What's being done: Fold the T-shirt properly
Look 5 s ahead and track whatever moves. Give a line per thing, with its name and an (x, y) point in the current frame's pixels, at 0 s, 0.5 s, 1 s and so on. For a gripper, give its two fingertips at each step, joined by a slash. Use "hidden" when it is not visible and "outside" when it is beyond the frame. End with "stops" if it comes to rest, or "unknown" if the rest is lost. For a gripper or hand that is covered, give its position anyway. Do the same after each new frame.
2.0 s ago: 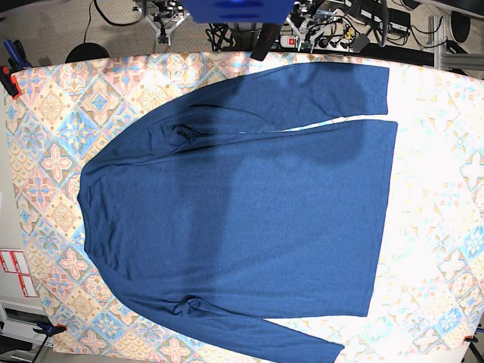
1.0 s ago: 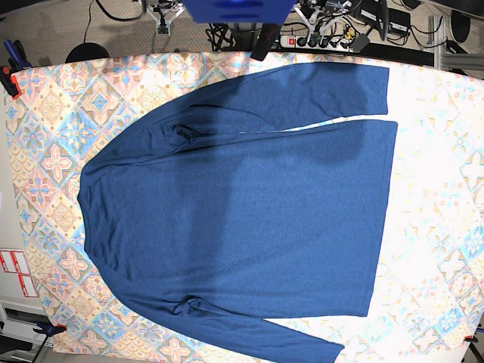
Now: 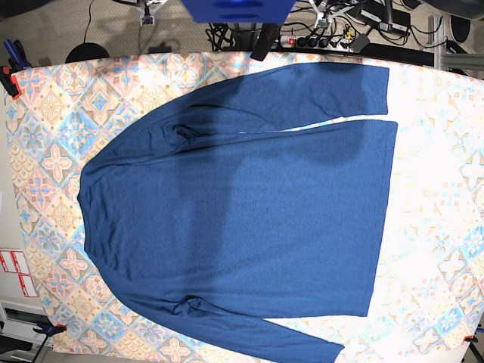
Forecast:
robot's left gripper: outside outside outside (338, 30)/(337, 29) (377, 61)/(365, 61) (398, 87)/(386, 90) (397, 79)/(387, 84) (383, 72)/(371, 78) (364, 70)/(357, 72) (358, 70)/(357, 70) (368, 79)/(367, 79)
robot's right gripper: outside outside (100, 0)/(100, 0) (96, 28)/(96, 28) (105, 45)/(105, 45) (115, 49)/(115, 49) (115, 48)/(115, 48) (115, 52)/(115, 52) (115, 52)/(115, 52) (125, 64)/(119, 65) (147, 116)/(134, 118)

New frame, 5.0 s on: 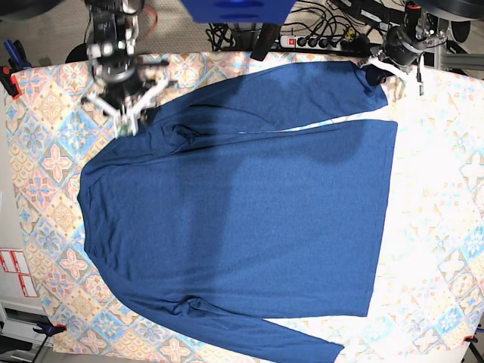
blue long-sleeved T-shirt: (242, 210) (242, 210) (242, 210) (242, 210) (242, 210) (242, 210) (241, 209) (240, 208) (239, 213) (239, 229) (239, 230)
robot's left gripper: (368, 79)/(367, 79) (368, 78)/(367, 78) (368, 77)/(367, 78) (368, 78)/(367, 78) (368, 78)/(367, 78) (368, 77)/(367, 78) (368, 78)/(367, 78) (369, 69)/(368, 69) (386, 97)/(385, 97) (410, 148)/(409, 149) (406, 145)/(405, 145)
robot's right gripper: (147, 116)/(134, 118) (136, 129)/(124, 123) (140, 132)/(129, 126) (148, 133)/(136, 127) (147, 142)/(136, 136) (132, 140)/(122, 133) (131, 146)/(124, 141) (115, 124)/(114, 123) (109, 133)/(109, 133) (108, 159)/(107, 159) (109, 166)/(109, 166)

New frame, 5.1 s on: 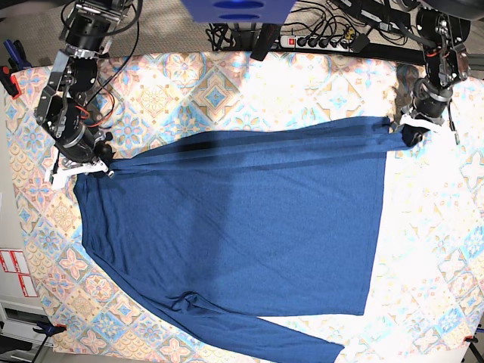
blue long-sleeved T-shirt: (239, 230) (239, 229) (238, 228) (238, 227) (238, 227) (238, 225) (241, 215) (245, 206) stops
robot's left gripper: (405, 140)/(404, 141) (408, 125)/(385, 136) (395, 134)/(372, 144) (389, 121)/(368, 133) (376, 129)/(354, 140) (357, 118)/(357, 118) (365, 95)/(364, 96) (389, 120)/(388, 120) (379, 116)/(377, 116) stops
robot's right gripper: (110, 166)/(109, 166) (112, 165)/(112, 164) (112, 164)/(112, 164) (113, 165)/(112, 164) (114, 168)/(114, 167) (114, 166)/(113, 166) (101, 141)/(101, 141) (87, 163)/(86, 162) (114, 152)/(105, 143) (143, 150)/(135, 142) (145, 149)/(135, 139)

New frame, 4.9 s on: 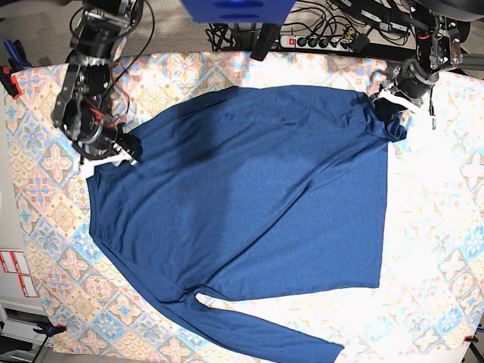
blue long-sleeved T-shirt: (246, 206) (246, 206) (245, 206) (244, 205) (244, 205) (244, 205) (244, 205) (243, 206) (243, 211) (244, 224) (244, 234)
robot's left gripper: (378, 115)/(377, 115) (378, 115)/(377, 115) (379, 115)/(378, 116) (378, 117)/(377, 117) (378, 117)/(377, 117) (378, 117)/(377, 117) (378, 117)/(377, 117) (378, 117)/(377, 118) (378, 136)/(377, 136) (390, 153)/(389, 154) (394, 161)/(393, 161)
robot's right gripper: (143, 150)/(133, 141) (157, 160)/(143, 149) (134, 139)/(134, 138) (118, 146)/(117, 145) (152, 146)/(136, 137) (154, 146)/(139, 138) (145, 143)/(145, 142) (126, 141)/(126, 141) (128, 163)/(128, 162) (127, 185)/(126, 184) (130, 196)/(130, 195)

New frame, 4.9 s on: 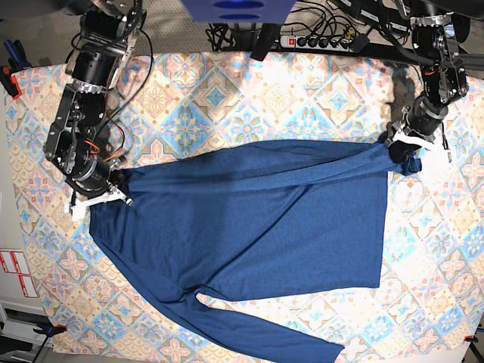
robot's left gripper: (393, 156)/(393, 157) (395, 169)/(394, 169) (395, 183)/(394, 183) (396, 181)/(393, 184) (398, 167)/(388, 174) (387, 159)/(377, 167) (379, 146)/(370, 154) (380, 138)/(365, 153) (381, 151)/(367, 168) (375, 166)/(365, 181) (367, 166)/(366, 168)
robot's right gripper: (130, 194)/(130, 193) (127, 205)/(126, 204) (118, 209)/(117, 209) (117, 196)/(113, 193) (106, 179)/(98, 174) (108, 176)/(99, 171) (109, 174)/(100, 169) (111, 176)/(98, 169) (110, 177)/(98, 169) (111, 174)/(98, 167) (110, 162)/(103, 150)

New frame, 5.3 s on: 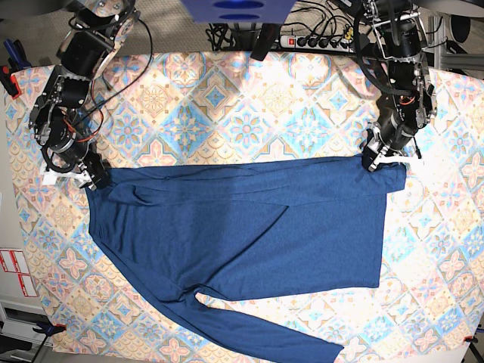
blue long-sleeved T-shirt: (244, 240) (244, 240) (244, 240) (244, 240) (238, 224) (230, 201) (225, 179) (222, 167) (221, 163) stops
robot's left gripper: (367, 166)/(366, 168) (367, 166)/(366, 167) (367, 166)/(366, 167) (367, 166)/(366, 167) (370, 162)/(369, 164) (369, 136)/(368, 137) (366, 102)/(365, 103) (366, 90)/(365, 91) (367, 88)/(366, 89) stops
robot's right gripper: (111, 177)/(104, 161) (122, 177)/(116, 161) (119, 187)/(111, 171) (118, 180)/(117, 179) (104, 157)/(103, 156) (89, 126)/(88, 125) (83, 105)/(82, 104) (79, 94)/(79, 93) (80, 95)/(80, 94) (79, 92)/(79, 91) (78, 88)/(76, 84)

